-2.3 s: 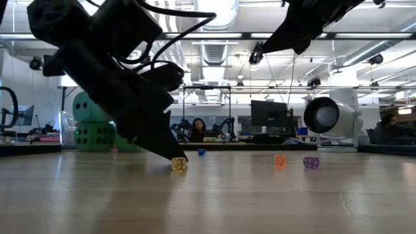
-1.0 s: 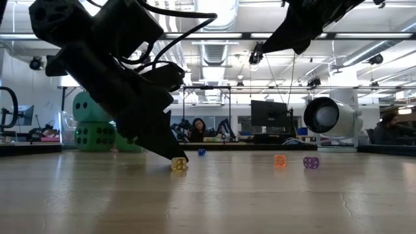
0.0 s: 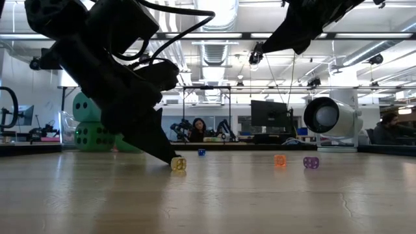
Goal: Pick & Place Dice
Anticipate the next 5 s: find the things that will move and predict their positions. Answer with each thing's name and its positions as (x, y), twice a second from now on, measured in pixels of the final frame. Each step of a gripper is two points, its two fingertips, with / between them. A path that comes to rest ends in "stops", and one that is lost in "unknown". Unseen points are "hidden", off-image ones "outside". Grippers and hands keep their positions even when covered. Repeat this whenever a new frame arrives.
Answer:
robot's left gripper: (173, 163)/(176, 165) (174, 163)/(176, 164) (174, 163)/(175, 164) (174, 163)/(175, 164) (174, 164)/(174, 165) (174, 147)/(175, 147) (163, 81)/(164, 80) (145, 56)/(147, 55) (126, 75)/(129, 75) (119, 91)/(122, 90) (118, 92)/(124, 92)

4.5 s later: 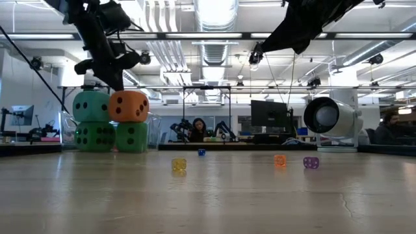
small yellow die: (179, 164) (179, 164) (179, 164) (179, 164) (179, 164) (179, 164) (179, 164) (192, 163) (215, 162) (222, 162) (222, 162)
robot's left gripper: (119, 91)/(122, 90) (118, 92)/(124, 92) (123, 82)/(131, 81) (152, 54)/(154, 50) (160, 26)/(159, 19) (180, 91)/(182, 83) (179, 124)/(186, 117) (181, 154)/(188, 152) (184, 146)/(191, 145) (217, 131)/(220, 132) (222, 142)/(225, 144)

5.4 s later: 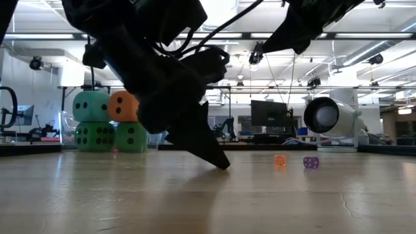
small yellow die: (222, 162) (222, 163) (222, 163) hidden hidden hidden (125, 86) (125, 86) (124, 86) (124, 86) hidden
robot's left gripper: (225, 161)/(229, 164) (225, 163)/(228, 166) (223, 166)/(224, 167) (216, 122)/(217, 122) (175, 49)/(176, 49) (148, 72)/(150, 72) (127, 87)/(130, 87) (125, 87)/(130, 88) (123, 88)/(132, 88) (126, 88)/(128, 88) (122, 88)/(132, 89)

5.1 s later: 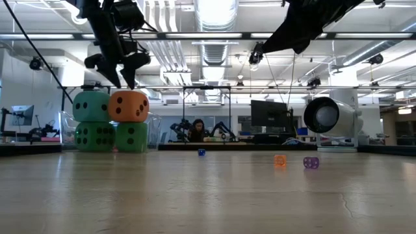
robot's left gripper: (121, 88)/(133, 89) (121, 92)/(134, 91) (114, 88)/(127, 90) (112, 94)/(120, 96) (119, 83)/(124, 83) (145, 64)/(148, 62) (173, 84)/(174, 83) (201, 114)/(204, 113) (208, 117)/(213, 115) (203, 132)/(208, 132) (203, 141)/(208, 141)
robot's right gripper: (264, 49)/(264, 50) (264, 49)/(264, 50) (264, 49)/(264, 50) (264, 49)/(264, 50) (264, 49)/(264, 50) (264, 49)/(264, 50) (269, 41)/(269, 42) stops

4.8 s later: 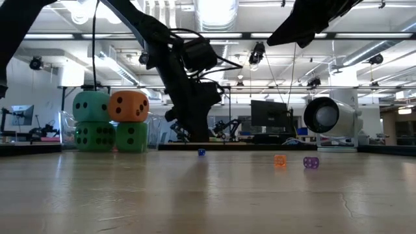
small blue die: (202, 152) (202, 152) (202, 152) (202, 152) (202, 152) hidden hidden hidden hidden (136, 81) (133, 86)
robot's left gripper: (203, 140)/(208, 140) (202, 145)/(206, 145) (201, 151)/(205, 151) (201, 152)/(205, 152) (202, 152)/(206, 152) (204, 155)/(206, 156) (204, 154)/(206, 154) (210, 105)/(212, 104) (171, 67)/(173, 66) (141, 80)/(145, 80) (133, 84)/(137, 84)

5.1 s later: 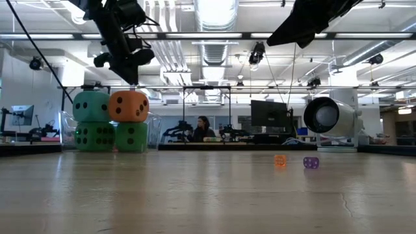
small purple die: (311, 162) (311, 162) (311, 162) (311, 162) (311, 162) (311, 162) (311, 162) (310, 162) (292, 162) (252, 162) (230, 162)
small orange die: (280, 160) (280, 160) (280, 160) (280, 160) (280, 160) (280, 160) (280, 160) (280, 160) (280, 160) (271, 161) (271, 160)
robot's left gripper: (133, 84)/(137, 84) (131, 85)/(135, 85) (145, 71)/(148, 71) (162, 45)/(163, 44) (165, 49)/(164, 46) (165, 51)/(164, 48) (165, 47)/(164, 43) (166, 46)/(165, 43) (166, 46)/(165, 42) (166, 45)/(165, 41) (165, 42)/(164, 38)
robot's right gripper: (270, 42)/(269, 43) (270, 42)/(269, 43) (269, 42)/(269, 43) (270, 42)/(269, 43) (268, 39)/(268, 40) (279, 42)/(279, 42) (324, 112)/(324, 112) (323, 154)/(323, 154) (303, 158)/(303, 158) (263, 163)/(263, 163) (224, 155)/(224, 155)

